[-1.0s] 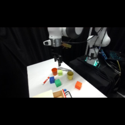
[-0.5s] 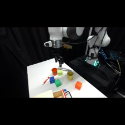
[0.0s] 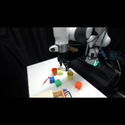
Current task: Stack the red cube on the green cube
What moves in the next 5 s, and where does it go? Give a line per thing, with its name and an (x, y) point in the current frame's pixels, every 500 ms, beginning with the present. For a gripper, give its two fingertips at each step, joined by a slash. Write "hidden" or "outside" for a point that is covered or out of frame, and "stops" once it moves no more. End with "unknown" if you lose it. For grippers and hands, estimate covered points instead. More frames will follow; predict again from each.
gripper: (61, 66)/(67, 70) (68, 71)/(75, 76) (72, 74)/(80, 78) (75, 77)/(84, 81) (77, 80)/(86, 84) (76, 81)/(85, 85) (75, 81)/(83, 85) (75, 82)/(83, 86) (75, 83)/(83, 87) (76, 84)/(81, 87) (76, 84)/(80, 86)

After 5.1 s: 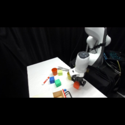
red cube: (77, 85) (73, 82) (65, 78) (59, 76) (58, 75) (58, 76) (57, 77) (57, 79) (57, 79) stops
gripper: (75, 84)/(79, 86) (72, 81)/(76, 83) (64, 77)/(67, 80) (58, 74)/(61, 77) (57, 74)/(59, 77) (57, 75)/(59, 78) (57, 76)/(59, 78) (57, 77)/(59, 80) (57, 78)/(59, 81) (56, 76)/(59, 81) (56, 75)/(60, 80)

